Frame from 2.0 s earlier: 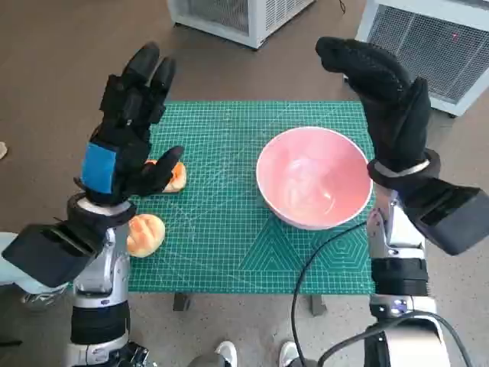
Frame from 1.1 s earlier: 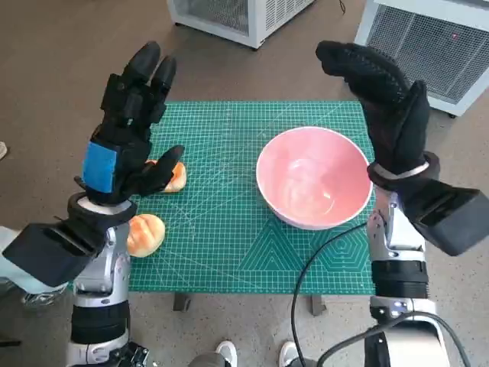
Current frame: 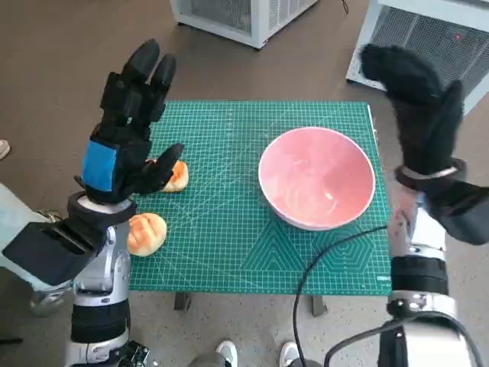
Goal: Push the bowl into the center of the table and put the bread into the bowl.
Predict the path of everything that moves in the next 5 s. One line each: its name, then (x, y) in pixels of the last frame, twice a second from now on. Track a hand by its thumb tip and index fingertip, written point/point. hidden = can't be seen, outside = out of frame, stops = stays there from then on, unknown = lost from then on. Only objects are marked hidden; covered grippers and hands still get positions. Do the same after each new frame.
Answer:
pink bowl: (314, 178) (314, 178) (314, 178) (312, 178) (285, 179) (259, 178) (242, 181) (224, 186) (214, 189) stops
left: (180, 146)/(154, 42) (181, 146)/(154, 43) (178, 145)/(150, 43) (171, 148)/(141, 48) (164, 156)/(131, 54) (149, 161)/(110, 62) (137, 168)/(93, 70) (132, 170)/(87, 74) (132, 168)/(86, 74) (137, 162)/(93, 69) (141, 158)/(100, 65)
right: (457, 83)/(365, 52) (466, 85)/(400, 66) (433, 100)/(387, 91) (401, 113)/(365, 109) (370, 121)/(337, 120) (343, 121)/(310, 122) (324, 121)/(291, 122) (311, 114)/(277, 117) (319, 89)/(279, 88) (343, 68)/(290, 58) (361, 61)/(287, 46)

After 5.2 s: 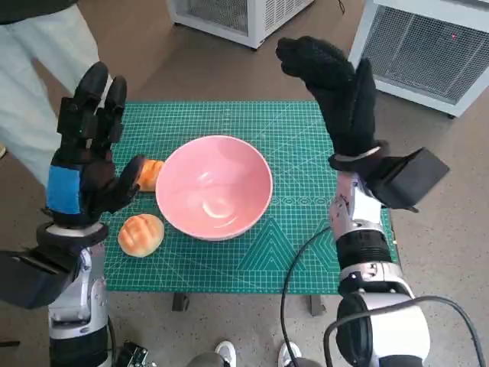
left: (141, 157)/(102, 65) (137, 159)/(97, 64) (131, 165)/(98, 72) (124, 176)/(107, 93) (117, 187)/(115, 115) (123, 192)/(129, 130) (133, 193)/(139, 135) (138, 193)/(142, 137) (144, 192)/(149, 141) (149, 192)/(156, 147) (151, 191)/(159, 153)
right: (365, 60)/(283, 44) (375, 61)/(289, 41) (381, 63)/(293, 40) (382, 65)/(294, 42) (384, 67)/(295, 45) (384, 69)/(295, 46) (384, 69)/(296, 48) (386, 70)/(298, 49) (387, 70)/(298, 49) (390, 68)/(301, 47) (395, 69)/(305, 47)

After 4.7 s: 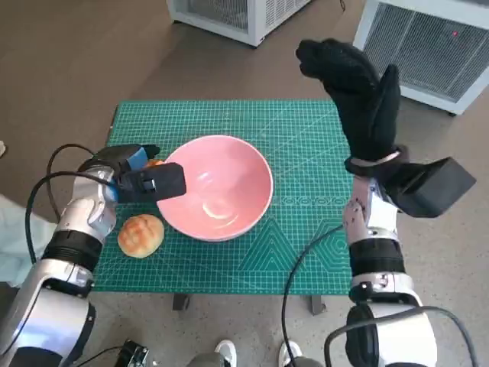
long ridged bread: (157, 175) (157, 175) (156, 174) (146, 156) (129, 127) (150, 114) (199, 141) (215, 164) (219, 171) (224, 194) (227, 197)
left: (151, 192)/(158, 149) (151, 191)/(159, 156) (150, 189)/(160, 155) (141, 174)/(144, 135) (118, 148)/(121, 108) (132, 137)/(143, 92) (177, 158)/(196, 116) (194, 177)/(216, 143) (196, 184)/(222, 148) (187, 194)/(220, 133) (160, 218)/(183, 139)

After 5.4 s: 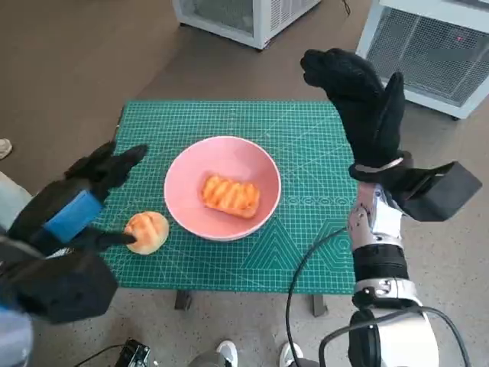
round bread bun: (142, 235) (142, 235) (142, 235) (142, 235) (143, 232) (144, 229) (147, 194) (150, 159) (165, 134) (219, 154) (218, 169)
left: (134, 239)/(146, 148) (131, 252)/(138, 166) (131, 255)/(138, 178) (139, 254)/(148, 190) (142, 251)/(154, 198) (143, 248)/(160, 206) (149, 216)/(166, 167) (154, 184)/(172, 129) (170, 161)/(189, 104) (217, 178)/(243, 135) (214, 189)/(241, 152)
right: (398, 75)/(308, 55) (396, 76)/(306, 57) (394, 75)/(305, 57) (396, 76)/(306, 58) (397, 76)/(307, 58) (400, 76)/(309, 59) (400, 76)/(309, 59) (401, 75)/(309, 58) (402, 75)/(309, 59) (403, 77)/(309, 61) (410, 79)/(316, 60)

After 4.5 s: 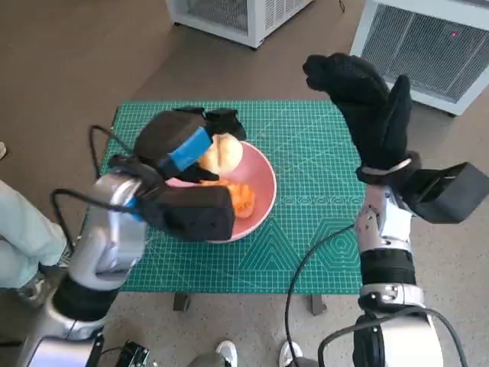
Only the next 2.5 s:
round bread bun: (219, 154) (218, 169) (219, 214) stops
left: (217, 178)/(243, 135) (214, 189)/(241, 152) (215, 199)/(243, 143) (192, 174)/(188, 94) (169, 150)/(133, 45) (150, 130)/(89, 6)
right: (403, 77)/(309, 61) (410, 79)/(316, 60) (405, 78)/(312, 60) (407, 74)/(311, 54) (409, 69)/(311, 47) (410, 66)/(310, 42)

